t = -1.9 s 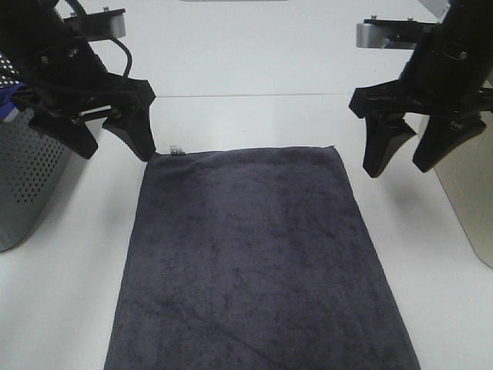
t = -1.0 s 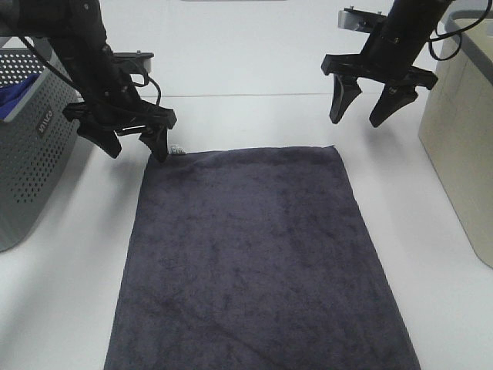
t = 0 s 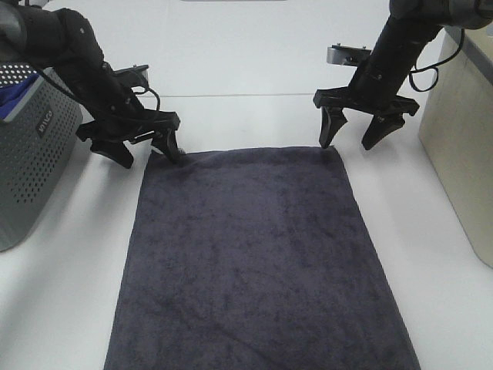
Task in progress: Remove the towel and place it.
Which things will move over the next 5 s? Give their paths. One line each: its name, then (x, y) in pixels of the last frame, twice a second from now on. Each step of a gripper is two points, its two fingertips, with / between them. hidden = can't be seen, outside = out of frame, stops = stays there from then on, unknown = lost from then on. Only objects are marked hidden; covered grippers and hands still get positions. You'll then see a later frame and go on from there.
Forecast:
dark grey towel: (255, 267) (255, 267) (255, 267) (255, 267) (255, 266) (255, 261) (255, 255) (254, 239) (250, 226) stops
left gripper: (128, 166)/(175, 161) (134, 162)/(180, 158) (143, 163)/(176, 160) (153, 165)/(172, 163) (160, 163)/(170, 161) (164, 149)/(171, 148) (167, 132)/(173, 131) (170, 94)/(176, 92) (168, 72)/(175, 69) (168, 64)/(175, 61) (171, 72)/(178, 68)
right gripper: (324, 147)/(367, 149) (315, 158)/(354, 163) (317, 159)/(348, 163) (320, 160)/(344, 161) (323, 157)/(340, 156) (327, 142)/(337, 142) (330, 126)/(334, 125) (330, 92)/(336, 92) (331, 71)/(336, 72) (332, 57)/(337, 59) (328, 62)/(335, 65)

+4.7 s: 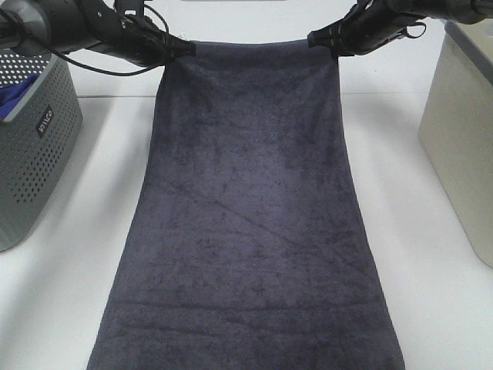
dark grey towel: (247, 218) (248, 225) (248, 233) (248, 237) (248, 242) stops
left gripper: (168, 62)/(176, 59) (172, 77)/(180, 72) (176, 91)/(184, 86) (178, 96)/(185, 91) (183, 102)/(193, 93) (140, 39)/(182, 42) outside outside outside outside outside
right gripper: (331, 54)/(337, 55) (327, 66)/(333, 69) (323, 77)/(329, 82) (321, 78)/(328, 83) (312, 85)/(321, 91) (334, 41)/(378, 40) outside outside outside outside outside

